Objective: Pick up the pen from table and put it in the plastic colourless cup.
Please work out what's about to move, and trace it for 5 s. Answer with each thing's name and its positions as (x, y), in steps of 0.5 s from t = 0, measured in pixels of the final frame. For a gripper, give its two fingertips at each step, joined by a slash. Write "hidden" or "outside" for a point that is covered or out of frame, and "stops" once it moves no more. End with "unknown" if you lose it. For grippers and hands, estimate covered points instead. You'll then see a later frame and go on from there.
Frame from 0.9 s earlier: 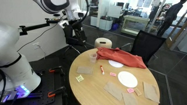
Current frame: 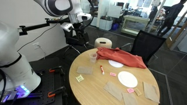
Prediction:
gripper: (88, 46)/(82, 43) (94, 51)/(86, 48) (98, 58)/(89, 55) (99, 60)/(91, 58) (100, 61)/(92, 59) (103, 63)/(95, 62) (105, 65)/(97, 65) (106, 67)/(98, 66) (107, 67)/(99, 67) (105, 68)/(101, 68) (104, 68)/(103, 68)

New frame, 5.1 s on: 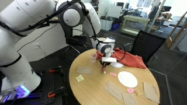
red and white marker pen: (104, 69) (108, 63) (107, 56) (105, 52) (104, 50) (100, 48) (97, 46) (94, 46) (93, 47) (92, 48) (93, 50)
gripper: (105, 67)/(103, 67) (109, 61)/(108, 61) (108, 54)/(106, 54) (106, 50)/(105, 50) (105, 48)/(103, 48) (101, 45)/(99, 45) (98, 43)/(96, 43) (95, 44)/(93, 44) (92, 44)/(90, 45) (92, 46)/(91, 46) (93, 48)/(91, 48)

